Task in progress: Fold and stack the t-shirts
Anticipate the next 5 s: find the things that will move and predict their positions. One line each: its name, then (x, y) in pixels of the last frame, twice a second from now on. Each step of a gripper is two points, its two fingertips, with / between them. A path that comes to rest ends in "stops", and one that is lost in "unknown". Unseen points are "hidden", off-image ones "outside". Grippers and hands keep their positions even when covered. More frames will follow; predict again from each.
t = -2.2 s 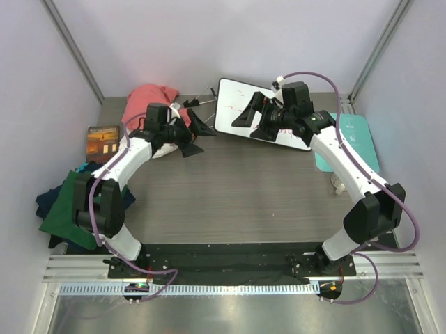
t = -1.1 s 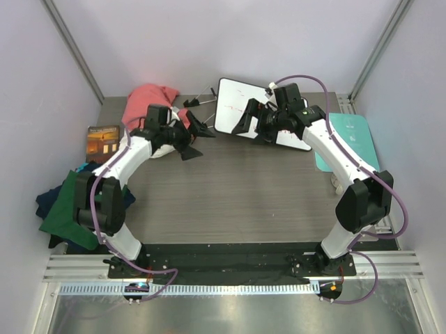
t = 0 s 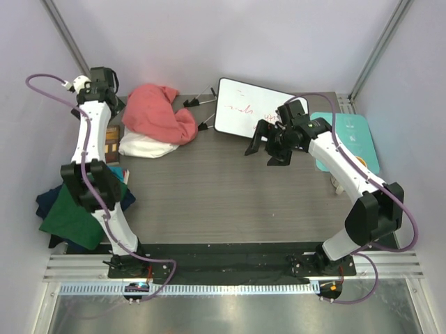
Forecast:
coral red t-shirt: (158, 115) (158, 115) (158, 115) (159, 115) (162, 115) stops
white t-shirt: (148, 143) (148, 143) (148, 143) (149, 143) (151, 143) (154, 143) stops
brown book: (102, 144) (102, 144) (102, 144) (105, 144) (110, 143) stops
robot's left gripper: (95, 130)/(112, 113) (89, 143)/(105, 129) (97, 153)/(114, 142) (98, 149)/(117, 141) (107, 142)/(126, 139) (113, 142)/(132, 141) (116, 143)/(136, 141) (118, 119)/(140, 110) (194, 129)/(211, 119) (201, 124)/(217, 113) (216, 125)/(232, 114)
robot's right gripper: (246, 154)/(267, 164) (251, 160)/(272, 168) (251, 163)/(272, 172) (250, 164)/(271, 173) (250, 167)/(271, 177) (251, 169)/(272, 179) (249, 166)/(270, 176) (249, 164)/(270, 174) (250, 163)/(271, 173) (256, 168)/(278, 178) (257, 168)/(278, 178)

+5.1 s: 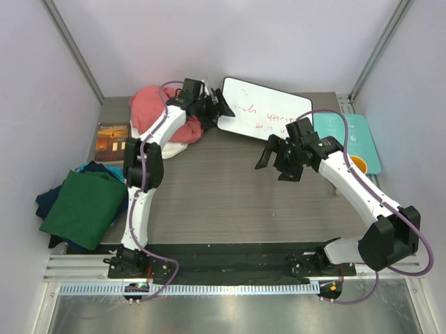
whiteboard with red writing: (266, 112) (268, 108) (270, 104) (260, 102) (234, 92) (211, 87) (206, 85) (207, 89) (197, 92) (184, 96) (177, 106)
teal folding board: (346, 143) (346, 143) (345, 142) (333, 139) (304, 136) (276, 138) (269, 139) (268, 140) (268, 140) (268, 139) (269, 135)
robot's left gripper: (218, 125)/(234, 115) (229, 132)/(237, 127) (240, 118)/(241, 118) (229, 112)/(229, 112) (211, 102)/(211, 101) (180, 86)/(181, 86) (180, 85)/(180, 84) (187, 73)/(188, 72) (169, 66)/(170, 66) (159, 71)/(160, 71) (152, 74)/(152, 74)
robot's right gripper: (257, 168)/(278, 178) (258, 171)/(279, 182) (261, 186)/(283, 196) (263, 182)/(284, 192) (264, 184)/(285, 194) (263, 184)/(284, 194) (265, 184)/(286, 193) (263, 183)/(284, 192) (255, 175)/(276, 182) (261, 174)/(264, 175) (261, 160)/(261, 160)

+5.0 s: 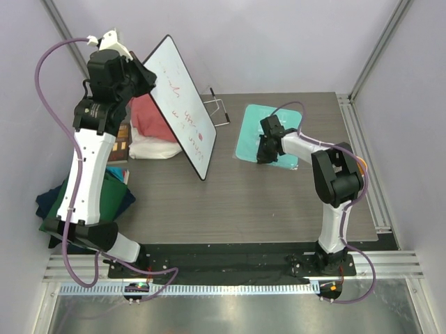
whiteboard with red writing: (178, 106) (171, 109) (159, 112) (143, 117) (140, 109) (141, 91) (154, 80) (165, 82) (173, 84) (199, 81) (198, 81)
wire easel stand: (210, 109) (210, 109) (210, 109) (210, 109) (210, 109) (210, 109) (210, 109) (210, 109) (212, 109) (225, 106) (226, 107)
teal folding board: (268, 136) (273, 126) (275, 121) stops
robot's left gripper: (153, 74)/(154, 74) (147, 76)/(147, 75) (135, 78)/(135, 78) (119, 66)/(120, 66) (111, 56)/(112, 56) (109, 39)/(110, 39) (123, 33)/(124, 33) (136, 39)/(137, 39) (148, 40)/(148, 40) (177, 41)/(178, 40) (180, 42)/(180, 42)
robot's right gripper: (260, 162)/(260, 162) (265, 150)/(265, 150) (268, 147)/(270, 148) (278, 150)/(282, 151) (279, 163)/(283, 164) (277, 163)/(281, 164) (276, 164)/(280, 165) (275, 166)/(279, 168) (274, 167)/(278, 168) (274, 177)/(278, 178) (276, 172)/(279, 173)

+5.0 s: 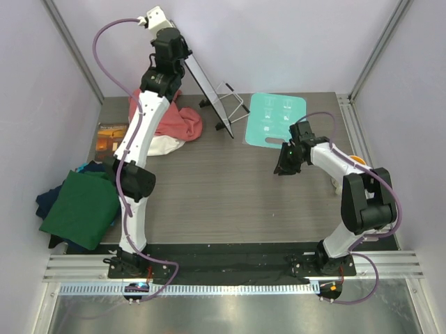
whiteboard with red writing: (201, 80) (177, 88) (166, 88) (160, 87) (173, 91) (208, 89) (211, 91) (167, 87) (174, 85) (181, 83) (185, 82)
wire easel stand: (226, 106) (221, 117) (220, 117) (220, 117) (223, 118) (234, 120) (246, 117) (212, 103) (208, 100) (204, 98) (204, 96)
robot's left gripper: (180, 42)/(181, 41) (154, 43)/(154, 43) (134, 43)/(135, 43) (130, 48)/(130, 47) (131, 50)/(132, 49) (190, 47)/(191, 47) (192, 53)/(192, 53) (138, 52)/(138, 52) (141, 53)/(141, 53) (156, 57)/(157, 56) (168, 58)/(168, 58)
robot's right gripper: (276, 172)/(279, 173) (275, 172)/(279, 173) (275, 173)/(278, 175) (274, 175)/(277, 176) (274, 176)/(277, 177) (272, 177)/(278, 179) (271, 179)/(279, 182) (270, 179)/(278, 182) (269, 176)/(277, 179) (269, 176)/(277, 179) (266, 162)/(274, 165)

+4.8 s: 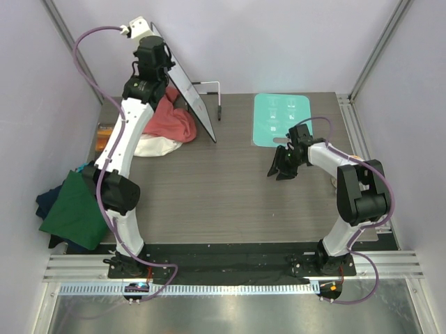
whiteboard with red writing: (183, 83) (188, 81) (195, 80) (203, 79) (206, 78) (225, 91) (232, 98) (231, 98) (230, 97) (232, 94) (236, 90)
wire easel stand: (204, 98) (204, 93) (205, 93) (205, 93) (203, 94) (205, 94) (224, 91) (233, 89) stops
robot's left gripper: (161, 57)/(161, 57) (184, 68)/(185, 68) (189, 70)/(190, 70) (204, 75)/(204, 75) (204, 80)/(205, 80) (210, 137)/(216, 138) (207, 142)/(213, 142) (204, 141)/(214, 142) (198, 137)/(211, 137) (194, 131)/(208, 131) (190, 119)/(205, 118)
robot's right gripper: (269, 175)/(277, 178) (257, 130)/(264, 134) (219, 133)/(225, 138) (216, 131)/(222, 137) (216, 130)/(222, 136) (206, 134)/(212, 140) (208, 134)/(214, 140) (210, 134)/(216, 141) (222, 138)/(228, 144) (229, 127)/(237, 133) (235, 123)/(243, 128)

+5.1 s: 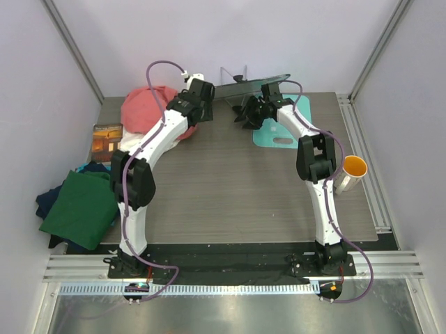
whiteboard with red writing: (236, 89) (237, 85) (234, 82) (232, 80) (232, 81) (231, 79) (230, 79) (229, 79) (230, 80) (231, 83) (231, 83)
wire easel stand: (233, 88) (235, 89) (236, 91) (237, 93) (238, 94) (238, 94) (238, 94) (238, 94) (238, 103) (238, 108) (238, 109)
robot's left gripper: (189, 116)/(205, 115) (182, 105)/(198, 102) (175, 103)/(191, 99) (167, 95)/(183, 89) (168, 95)/(183, 89) (165, 95)/(180, 88) (166, 102)/(180, 95) (166, 105)/(180, 97) (176, 101)/(189, 92) (179, 95)/(191, 84) (166, 125)/(179, 114)
robot's right gripper: (236, 121)/(243, 126) (239, 109)/(246, 115) (241, 98)/(247, 104) (245, 95)/(251, 102) (254, 85)/(259, 93) (253, 88)/(257, 96) (252, 90)/(255, 98) (251, 88)/(253, 97) (256, 69)/(253, 78) (263, 62)/(259, 70) (265, 104)/(260, 113)

